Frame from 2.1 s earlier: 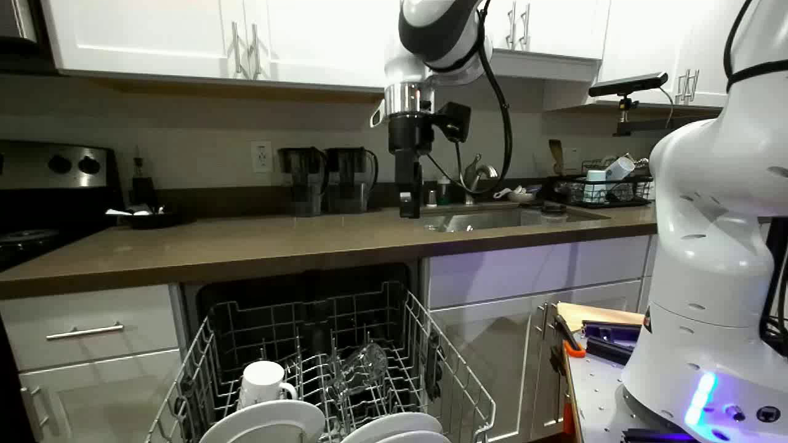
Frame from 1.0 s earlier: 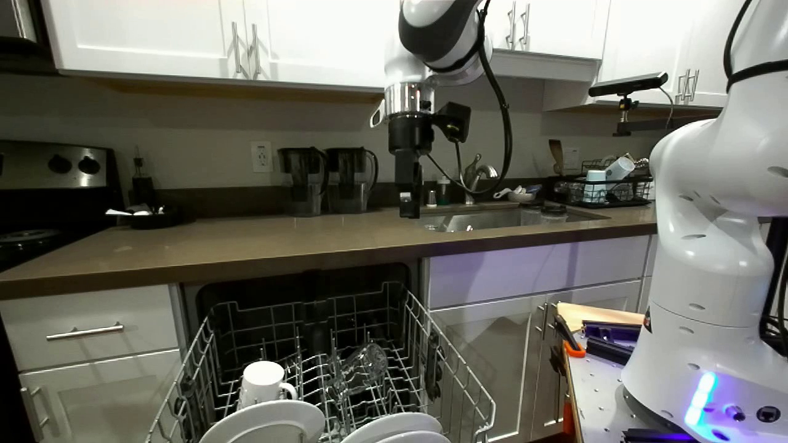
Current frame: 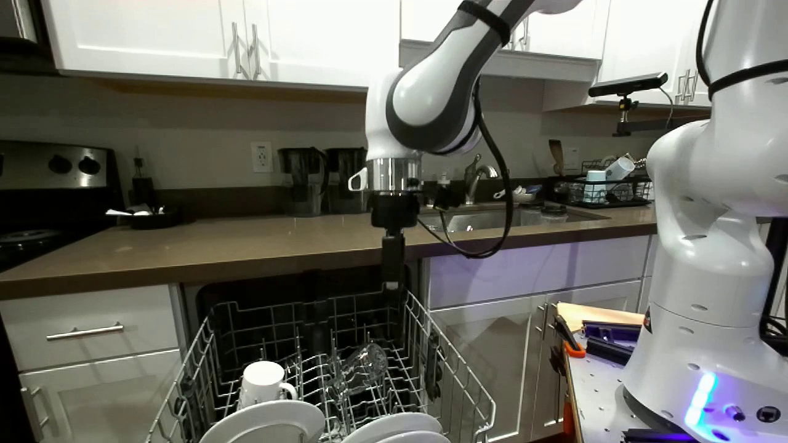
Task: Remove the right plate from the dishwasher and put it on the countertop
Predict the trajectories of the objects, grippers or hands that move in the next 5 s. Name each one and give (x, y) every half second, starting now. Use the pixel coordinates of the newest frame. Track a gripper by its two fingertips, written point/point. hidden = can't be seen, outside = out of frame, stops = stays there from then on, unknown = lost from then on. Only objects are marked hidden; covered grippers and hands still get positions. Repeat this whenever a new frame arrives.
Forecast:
white plate: (388, 442) (388, 442) (388, 442) (388, 442) (388, 442) (388, 442) (388, 442) (387, 442) (385, 440) (390, 427) (386, 398)
gripper: (397, 287)/(393, 303) (397, 346)/(398, 371) (389, 345)/(394, 373) (384, 363)/(394, 397) (391, 388)/(405, 427) (380, 394)/(390, 437) (381, 417)/outside (385, 442)/outside (382, 428)/(383, 433) (388, 413)/(390, 416) (385, 377)/(386, 380)

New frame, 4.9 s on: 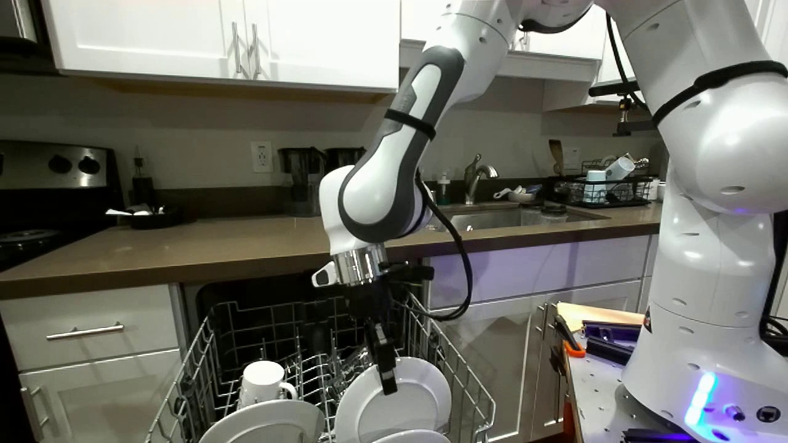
white plate: (393, 409) (370, 370) (353, 321) (338, 289) (323, 257) (311, 230) (309, 224) (312, 229) (313, 229) (313, 234) (313, 239)
gripper: (389, 389)/(391, 392) (369, 347)/(370, 350) (354, 303)/(355, 306) (340, 270)/(341, 273) (321, 241)/(321, 245) (311, 220)/(311, 224) (308, 217)/(308, 221) (307, 225)/(306, 230) (308, 227)/(306, 231) (306, 229)/(305, 233) (308, 241)/(305, 250)

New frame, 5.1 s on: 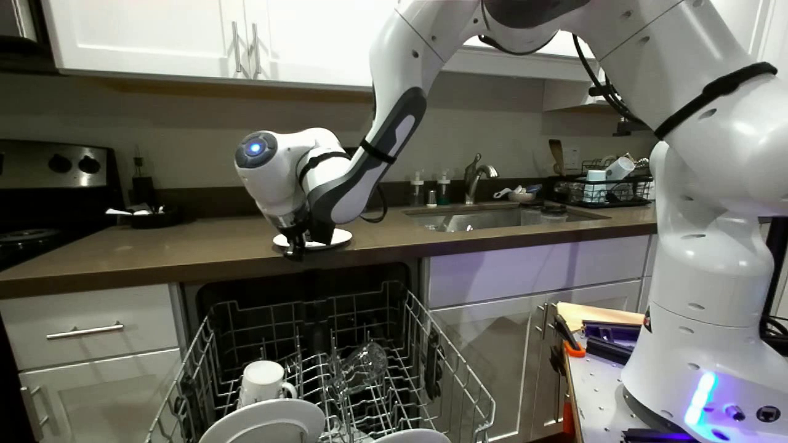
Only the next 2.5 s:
gripper: (308, 242)/(305, 253) (311, 235)/(305, 253) (308, 236)/(299, 264) (304, 245)/(295, 274) (299, 242)/(292, 272) (309, 255)/(307, 286)

